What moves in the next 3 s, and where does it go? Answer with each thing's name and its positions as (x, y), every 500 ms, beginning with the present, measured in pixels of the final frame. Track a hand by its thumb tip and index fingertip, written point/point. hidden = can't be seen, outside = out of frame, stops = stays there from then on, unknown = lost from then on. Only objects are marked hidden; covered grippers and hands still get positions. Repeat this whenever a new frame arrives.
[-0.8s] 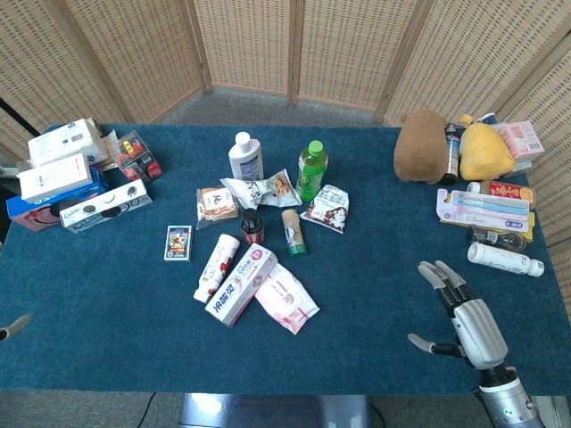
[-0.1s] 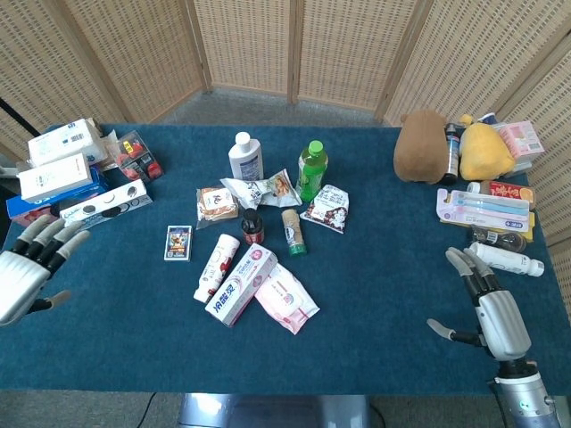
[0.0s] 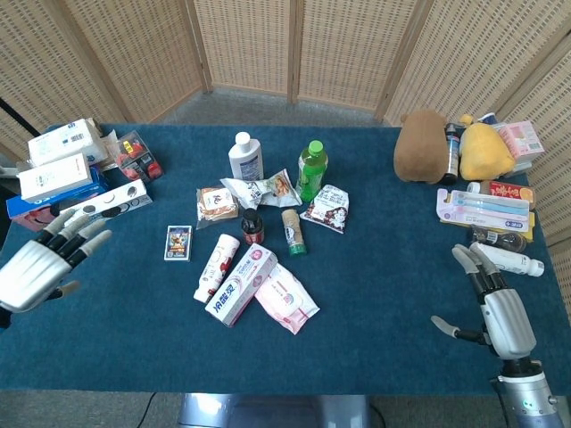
small playing card box: (178, 243) (178, 243) (178, 243) (178, 243) (178, 243) (175, 239) (165, 224)
left robot hand: (79, 284)/(111, 233) (150, 254)/(173, 241) (173, 252)/(197, 238) (186, 255)/(211, 241) (182, 259)/(212, 249) (178, 256)/(197, 253) (167, 244)/(183, 243)
right robot hand: (432, 317)/(452, 250) (442, 309)/(469, 242) (447, 306)/(478, 238) (452, 302)/(486, 235) (453, 303)/(487, 235) (449, 305)/(482, 236) (441, 311)/(473, 241)

